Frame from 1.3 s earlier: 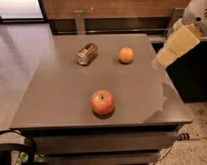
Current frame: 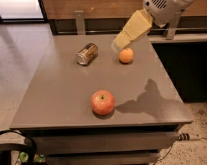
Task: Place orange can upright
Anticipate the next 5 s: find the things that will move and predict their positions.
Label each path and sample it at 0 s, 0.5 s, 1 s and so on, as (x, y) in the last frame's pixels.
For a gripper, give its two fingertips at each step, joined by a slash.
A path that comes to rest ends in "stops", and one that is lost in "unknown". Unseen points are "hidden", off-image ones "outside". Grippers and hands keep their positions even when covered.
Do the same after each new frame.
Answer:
robot gripper: (115, 49)/(161, 27) (110, 48)/(161, 32) (101, 48)/(159, 44) (97, 39)/(154, 41) (93, 30)/(150, 39) (88, 26)/(144, 35) (85, 24)/(137, 35) (76, 21)/(124, 35) (70, 21)/(113, 37) (66, 25)/(107, 41) (67, 30)/(105, 47)

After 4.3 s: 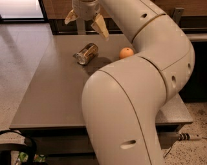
robot gripper: (66, 23)/(107, 40) (66, 28)/(105, 45) (67, 34)/(104, 51) (70, 37)/(108, 54) (71, 38)/(109, 54) (71, 39)/(109, 54) (71, 40)/(108, 55) (70, 43)/(106, 58) (74, 47)/(101, 59) (77, 51)/(95, 59) (77, 50)/(92, 58)

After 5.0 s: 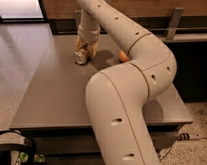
orange can: (84, 53) (85, 53) (90, 51) (98, 47) (107, 45) (110, 34) (108, 21) (102, 16) (99, 15) (96, 15) (94, 17)
robot gripper: (77, 50)/(92, 58) (77, 50)/(92, 58) (83, 47)/(98, 55) (91, 43)/(107, 51) (99, 40)/(114, 49) (101, 30)/(116, 38) (99, 15)/(113, 22) (92, 10)/(105, 15) (88, 12)/(100, 13) (85, 15)/(96, 12) (83, 18)/(94, 14)

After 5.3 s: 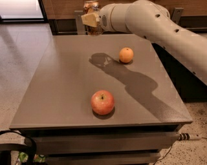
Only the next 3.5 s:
orange can: (93, 18) (87, 27) (81, 35) (80, 40) (80, 44) (79, 49) stops
robot gripper: (82, 20)/(93, 15) (77, 29)/(88, 23) (72, 38)/(83, 32) (71, 43)/(82, 36) (71, 47)/(81, 40) (70, 51)/(81, 44) stops

